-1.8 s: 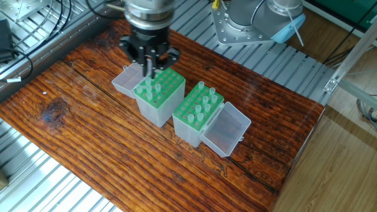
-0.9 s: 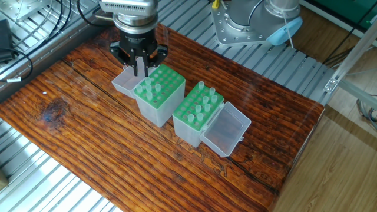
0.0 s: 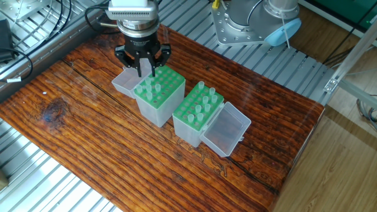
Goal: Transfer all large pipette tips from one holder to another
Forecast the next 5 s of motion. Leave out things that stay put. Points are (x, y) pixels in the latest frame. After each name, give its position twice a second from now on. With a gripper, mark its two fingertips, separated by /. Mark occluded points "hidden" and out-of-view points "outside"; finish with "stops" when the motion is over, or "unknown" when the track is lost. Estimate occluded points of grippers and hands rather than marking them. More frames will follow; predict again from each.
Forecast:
large translucent pipette tip: (150, 94) (150, 94) (150, 94) (150, 94) (150, 94) (150, 94) (150, 94) (150, 94) (150, 94) (149, 90) (148, 83)
gripper: (155, 74)/(142, 74) (159, 75)/(145, 75) (160, 77)/(146, 78) (159, 79)/(145, 79) (157, 80)/(143, 80) (156, 81)/(143, 81) (156, 83)/(144, 83) (154, 83)/(145, 83) (151, 83)/(147, 83) (152, 78)/(148, 78) (150, 71)/(146, 71)

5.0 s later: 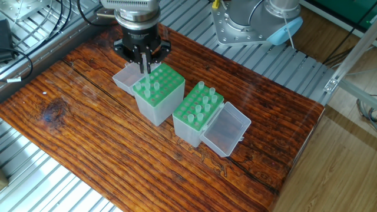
large translucent pipette tip: (148, 83) (147, 78) (150, 69) (152, 60) (154, 54) (164, 55) (176, 57) (186, 60) (191, 67) (197, 75) (199, 77)
gripper: (149, 70)/(146, 70) (150, 65)/(146, 65) (152, 54)/(148, 53) (154, 42)/(150, 42) (158, 36)/(154, 36) (164, 32)/(159, 31) (180, 30)/(176, 30) (190, 44)/(188, 43) (198, 54)/(196, 53) (202, 59)/(200, 58) (203, 60)/(200, 59)

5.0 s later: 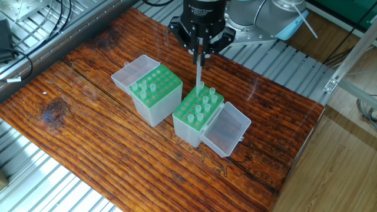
gripper: (203, 60)/(200, 59) (205, 59)/(203, 58) (207, 59)/(204, 59) (207, 60)/(204, 60) (207, 60)/(205, 59) (208, 59)/(206, 59) (209, 58)/(207, 57) (209, 59)/(207, 58) (209, 62)/(206, 61) (209, 65)/(203, 64) (210, 67)/(201, 65)

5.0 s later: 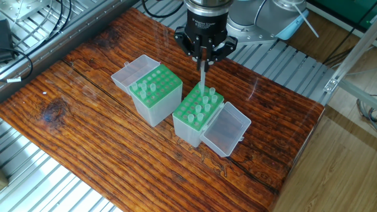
large translucent pipette tip: (203, 82) (203, 104) stops
gripper: (210, 67)/(201, 65) (212, 69)/(199, 67) (212, 70)/(199, 68) (193, 72)/(181, 69) (164, 77)/(152, 74) (148, 77)/(137, 73) (137, 79)/(125, 75) (146, 81)/(133, 78) (160, 86)/(149, 83) (163, 87)/(153, 83) (162, 83)/(151, 79)

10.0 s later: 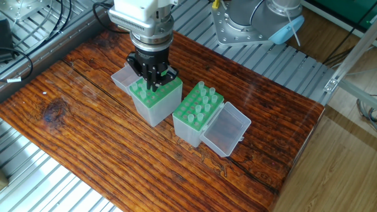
large translucent pipette tip: (154, 100) (155, 98) (155, 94) (156, 90) (159, 86) (163, 80) (169, 72) (176, 65) (183, 60) (186, 71) (187, 82)
clear tip box with green rack: (151, 91) (151, 91) (151, 91) (152, 92) (153, 92) (155, 91) (157, 91) stops
gripper: (156, 89)/(152, 87) (156, 86)/(153, 85) (156, 81)/(154, 80) (157, 77)/(154, 76) (160, 72)/(157, 71) (163, 65)/(160, 64) (169, 55)/(166, 54) (177, 47)/(174, 46) (186, 39)/(183, 37) (189, 45)/(186, 43) (190, 57)/(187, 56)

